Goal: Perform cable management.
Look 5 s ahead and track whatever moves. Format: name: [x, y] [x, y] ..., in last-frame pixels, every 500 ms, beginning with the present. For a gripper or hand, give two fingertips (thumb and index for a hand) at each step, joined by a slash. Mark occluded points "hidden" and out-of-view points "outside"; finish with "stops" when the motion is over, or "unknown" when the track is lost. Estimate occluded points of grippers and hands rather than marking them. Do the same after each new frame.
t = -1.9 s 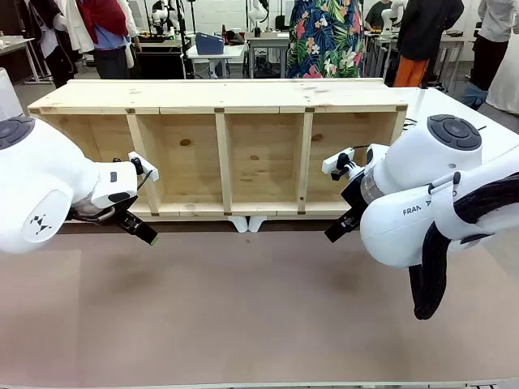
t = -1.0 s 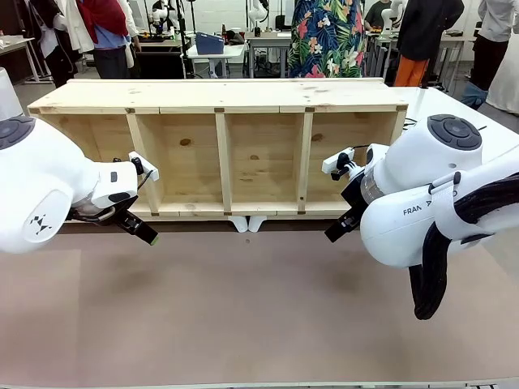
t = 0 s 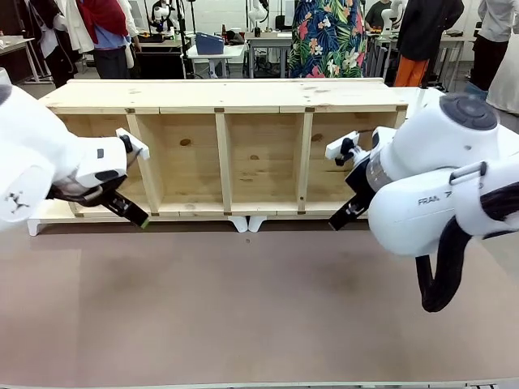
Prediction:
robot's left gripper: [148, 226]/[119, 208] [122, 192]/[89, 172] [64, 158]/[22, 138] outside outside stops
robot's right gripper: [361, 208]/[333, 228] [387, 171]/[355, 193] [434, 142]/[394, 166] [489, 126]/[440, 147] [512, 135]/[461, 155] stops

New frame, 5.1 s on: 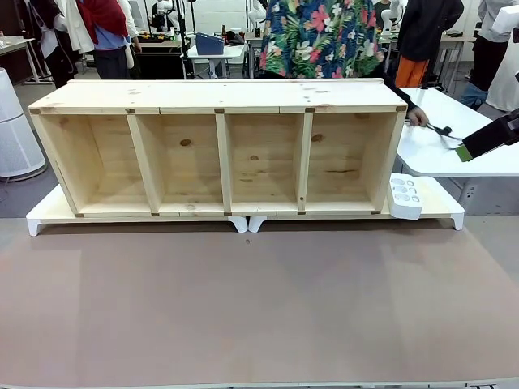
black power cable with plug: [435, 130] [352, 59] hidden hidden hidden hidden hidden hidden hidden hidden hidden
human hand: [414, 124]/[423, 126] [348, 56]/[347, 65] outside outside outside outside outside outside outside outside outside

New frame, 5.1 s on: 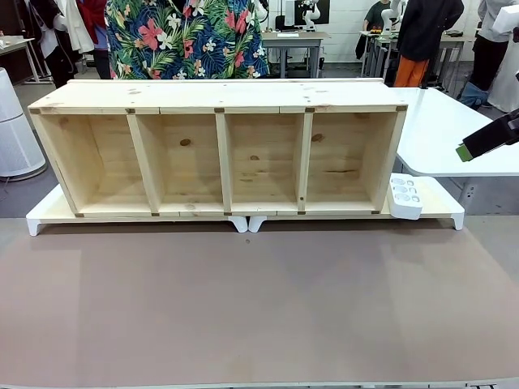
black power cable with plug: hidden [159, 227] [152, 233] [142, 240] [131, 247] [131, 248] [131, 248] [132, 247] [135, 247] [138, 247] [141, 246]
robot's right gripper: [514, 134]/[462, 154] [514, 134]/[462, 154] [514, 134]/[462, 154] [514, 134]/[462, 154] [514, 134]/[462, 154] [514, 134]/[462, 154] [514, 134]/[462, 154] [514, 134]/[462, 154] [514, 134]/[462, 154] [512, 134]/[461, 155] [444, 136]/[397, 160]

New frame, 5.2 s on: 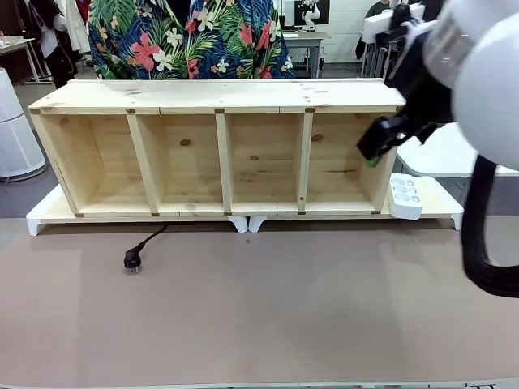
black power cable with plug: [143, 246] [144, 246] [145, 246] [145, 246] [146, 246] [147, 246] [150, 247] [154, 248] stops
robot's right gripper: [416, 140]/[368, 161] [361, 142]/[307, 152] [311, 158]/[257, 157] [238, 181]/[188, 170] [221, 200]/[175, 190] [216, 198]/[170, 189] [216, 198]/[171, 189] [198, 211]/[155, 199] [177, 229]/[135, 217] [175, 240]/[134, 235] [179, 240]/[140, 240]

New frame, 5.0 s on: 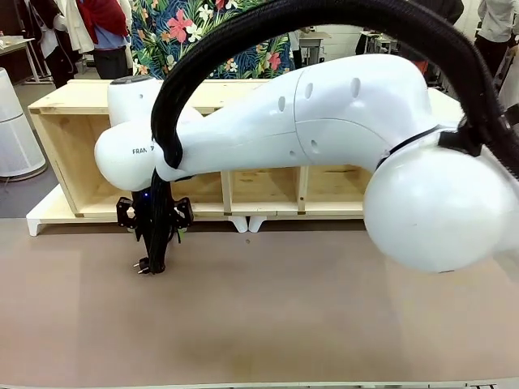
robot's right gripper: [179, 240]/[140, 240] [177, 244]/[139, 243] [175, 248]/[140, 244] [181, 252]/[147, 248] [185, 254]/[151, 251] [182, 255]/[161, 254] [180, 256]/[161, 255] [178, 256]/[159, 255] [178, 256]/[159, 255] [179, 258]/[160, 257] [172, 258]/[170, 258]

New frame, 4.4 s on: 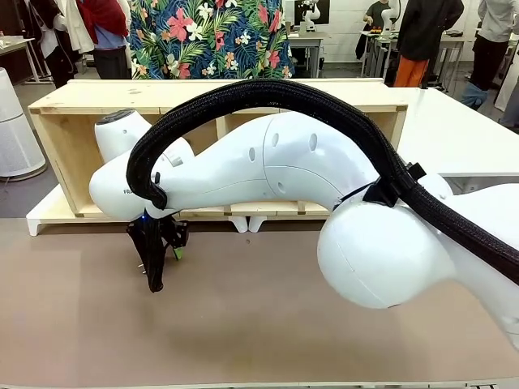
black power cable with plug: [158, 250] [162, 251] [164, 252] [164, 252] [164, 252] [164, 251] [162, 249] [167, 252] [182, 253] [201, 253] [228, 256]
robot's right gripper: [179, 257]/[160, 257] [173, 258]/[168, 258] [174, 258]/[168, 258] [174, 258]/[168, 258] [174, 258]/[168, 258] [172, 257]/[167, 257] [169, 255]/[163, 255] [180, 259]/[174, 259] [188, 259]/[181, 260] [214, 256]/[207, 257] [244, 262]/[238, 263]

